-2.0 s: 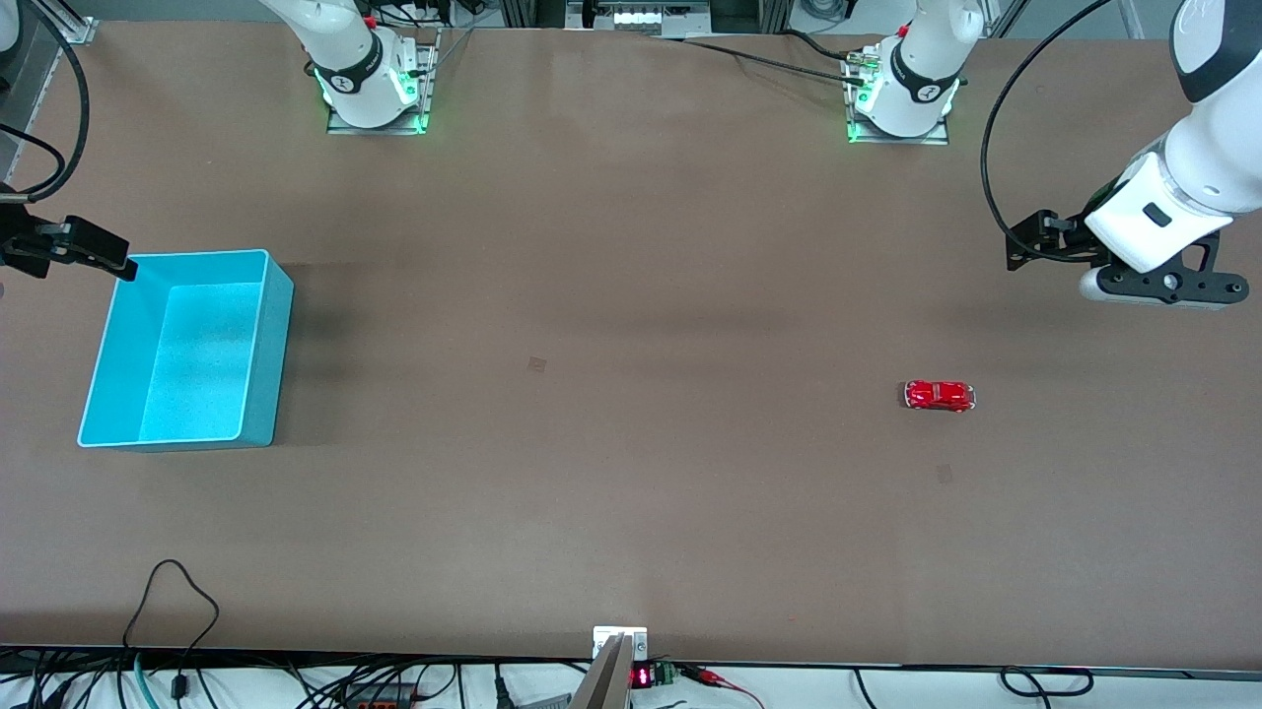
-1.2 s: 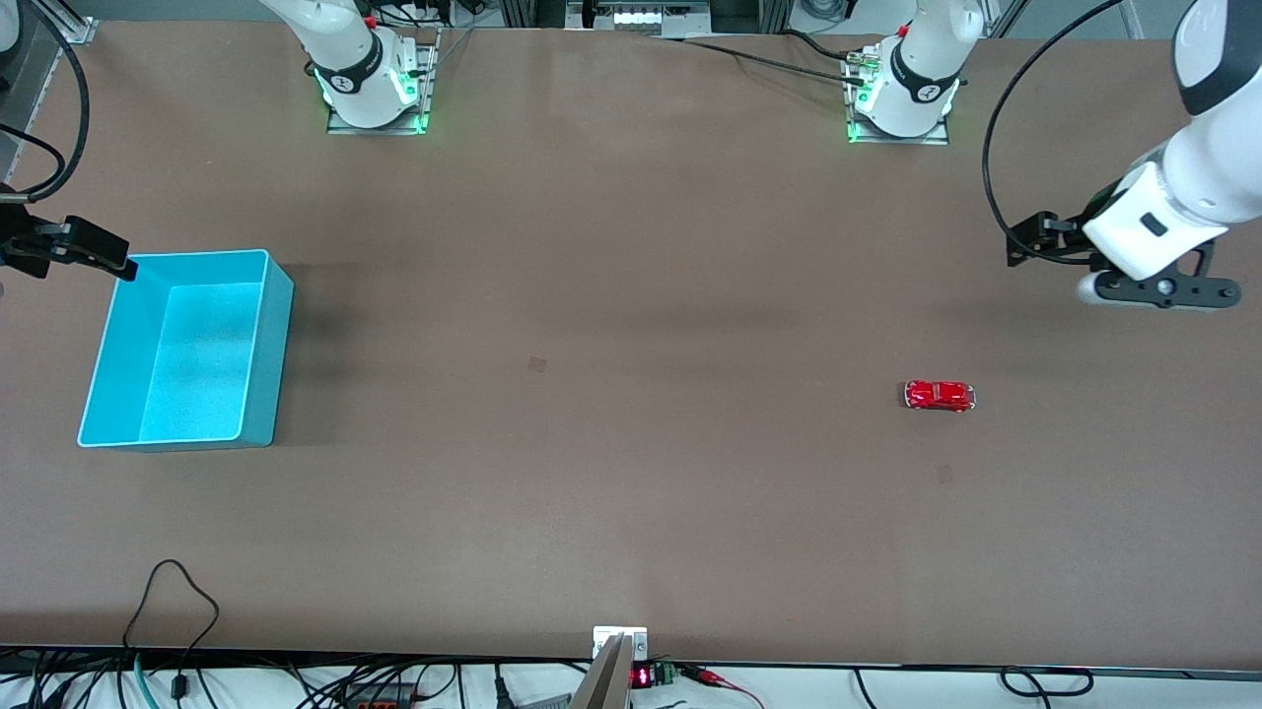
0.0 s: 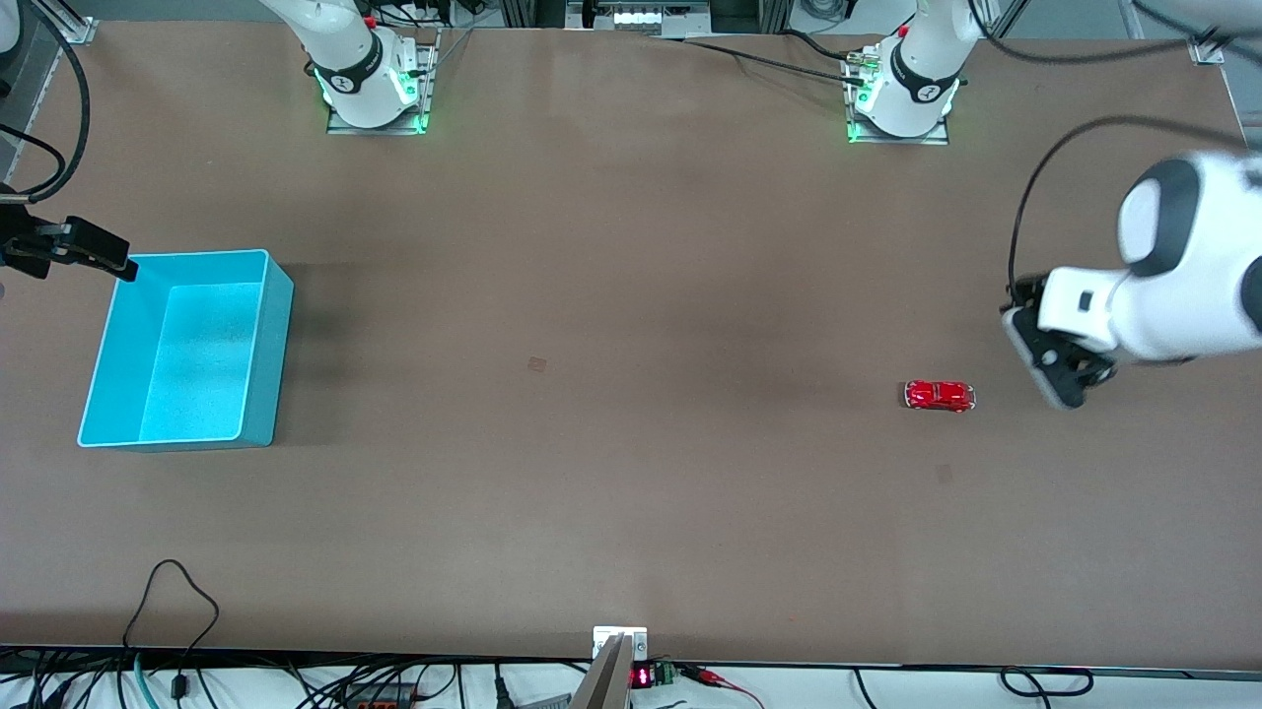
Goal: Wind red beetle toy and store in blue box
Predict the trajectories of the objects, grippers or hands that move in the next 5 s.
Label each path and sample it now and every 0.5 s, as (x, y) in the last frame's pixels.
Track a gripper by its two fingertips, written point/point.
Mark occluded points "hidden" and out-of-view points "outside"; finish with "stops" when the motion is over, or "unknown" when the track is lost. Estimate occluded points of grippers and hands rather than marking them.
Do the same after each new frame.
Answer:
red beetle toy car: (939, 396) (939, 396) (939, 396) (939, 396) (958, 395) (981, 395) (1004, 394) (868, 386) (627, 370) (417, 354) (327, 347)
robot's left gripper: (1010, 306)/(1046, 360) (981, 362)/(997, 417) (942, 368)/(949, 417) (942, 379)/(946, 406) (960, 381)/(963, 404) (1035, 382)/(1039, 405) (1051, 377)/(1058, 414) (1092, 339)/(1106, 394) (1101, 291)/(1134, 349) (1083, 266)/(1140, 312) (1050, 263)/(1119, 298)

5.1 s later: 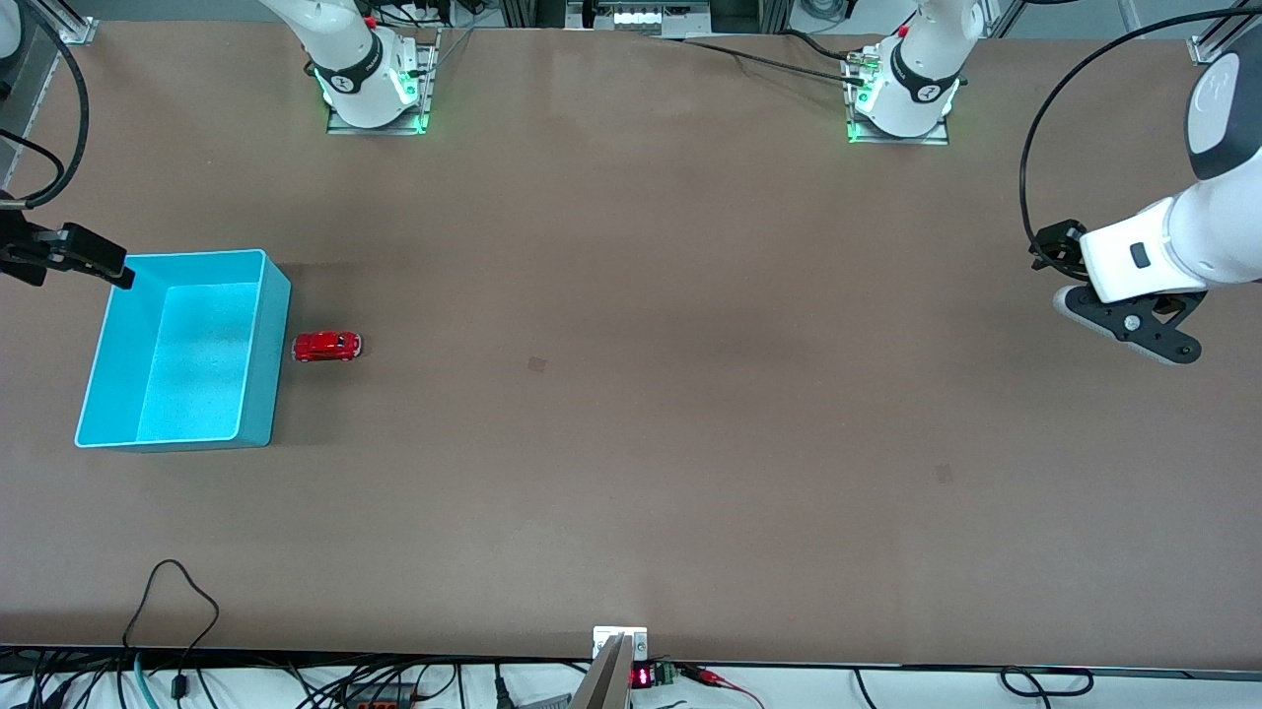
robot's left gripper: (1042, 262)/(1113, 295) (1046, 274)/(1123, 279) (1042, 252)/(1119, 254) (1037, 255)/(1114, 257) (1032, 257)/(1109, 260) (1027, 256)/(1104, 260) (1024, 251)/(1101, 254) (1023, 246)/(1100, 250) (1010, 241)/(1088, 247) (1017, 241)/(1095, 246) (1025, 242)/(1102, 246)
robot's right gripper: (46, 278)/(127, 281) (55, 281)/(135, 283) (77, 292)/(154, 293) (141, 330)/(209, 329) (209, 357)/(269, 334) (269, 363)/(304, 318) (300, 368)/(322, 319) (315, 377)/(327, 328) (330, 377)/(338, 328) (334, 373)/(338, 335) (329, 379)/(334, 353)

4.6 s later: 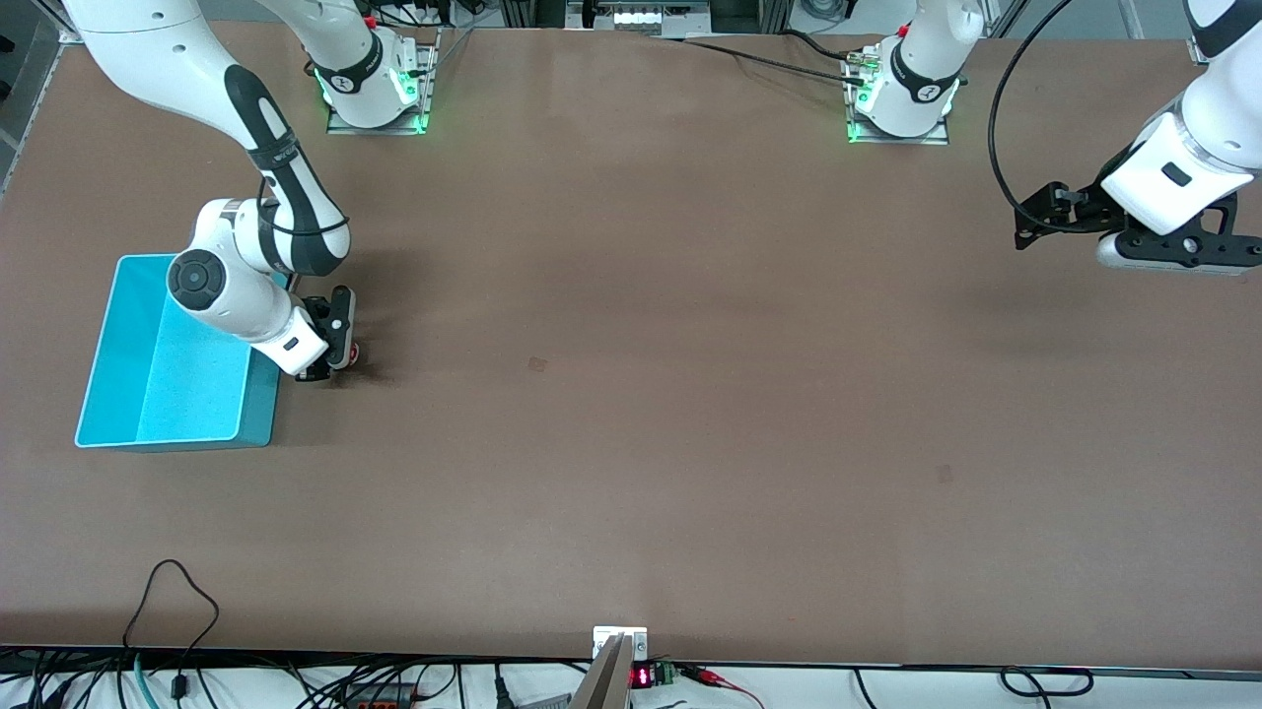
red beetle toy car: (327, 347) (308, 359) (281, 369) (208, 357) (180, 347) (194, 352) (211, 358) stops
robot's right gripper: (334, 368)/(338, 341) (326, 385)/(334, 358) (271, 382)/(297, 363) (184, 374)/(214, 372) (160, 361)/(189, 361) (180, 363)/(208, 363) (190, 371)/(218, 372) (143, 382)/(198, 382) (114, 347)/(171, 349) (60, 285)/(127, 288) (37, 252)/(114, 261)

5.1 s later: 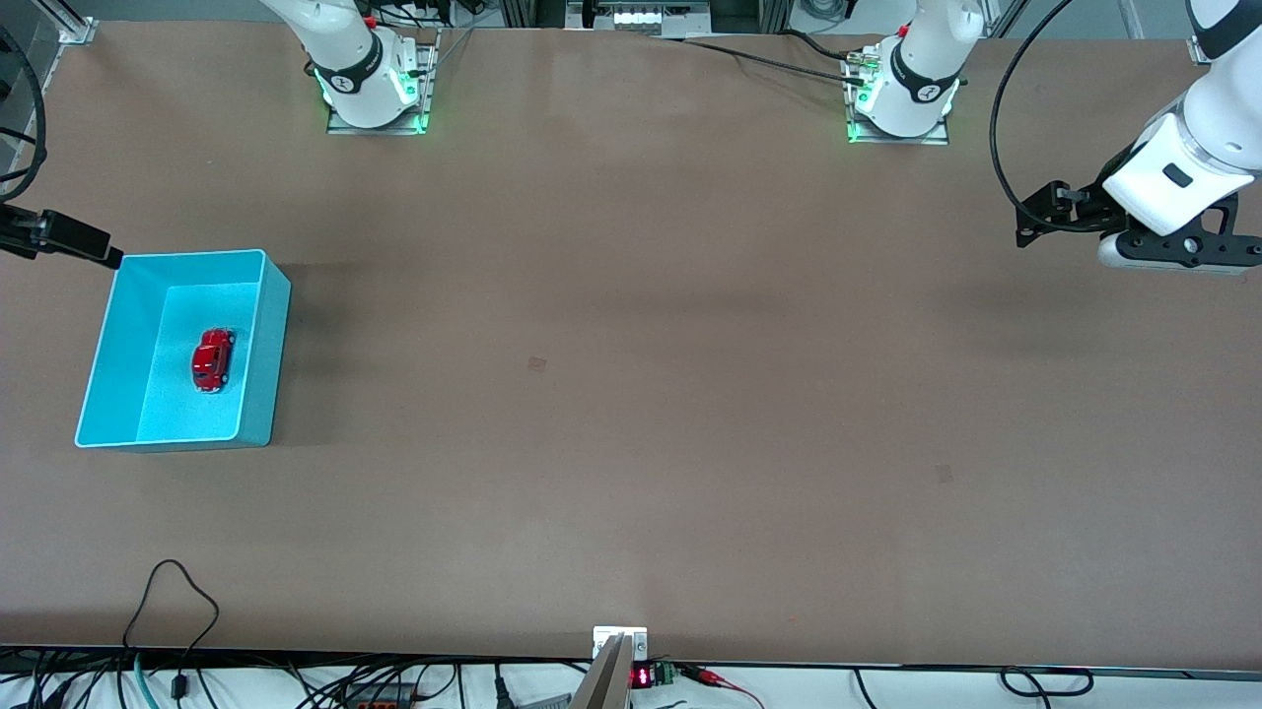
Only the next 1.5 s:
robot's right gripper: (40, 251)/(116, 261) (51, 238)/(127, 243) (53, 220)/(129, 224) unknown

